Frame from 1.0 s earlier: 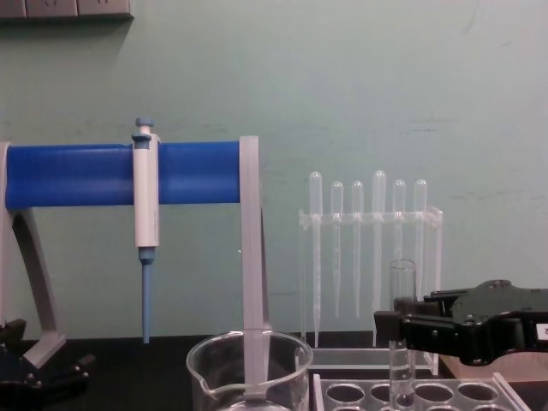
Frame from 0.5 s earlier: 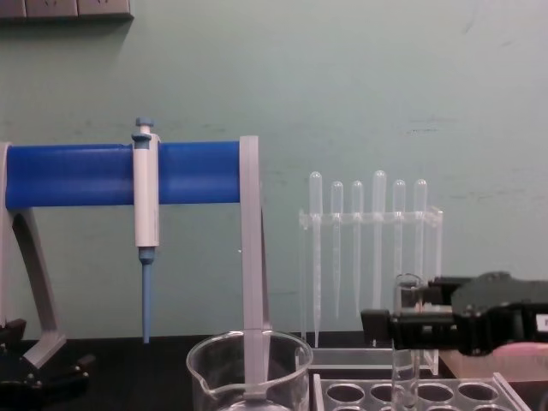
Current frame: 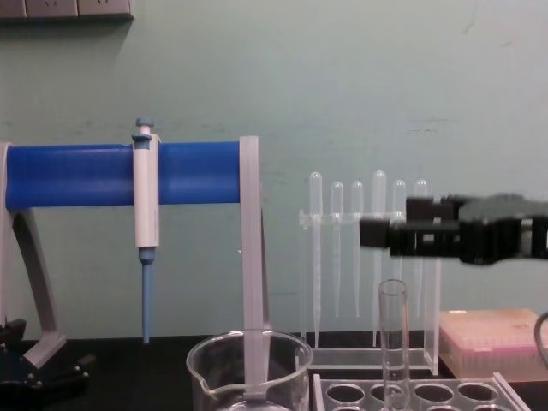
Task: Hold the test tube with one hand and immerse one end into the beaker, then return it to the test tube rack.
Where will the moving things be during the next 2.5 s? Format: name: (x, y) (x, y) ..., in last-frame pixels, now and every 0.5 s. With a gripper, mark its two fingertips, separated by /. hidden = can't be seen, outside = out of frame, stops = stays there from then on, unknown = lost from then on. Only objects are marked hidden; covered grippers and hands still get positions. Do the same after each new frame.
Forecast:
robot's right gripper: (367, 236)/(412, 209) (435, 214)/(494, 198) (521, 291)/outside (521, 322)/outside stops

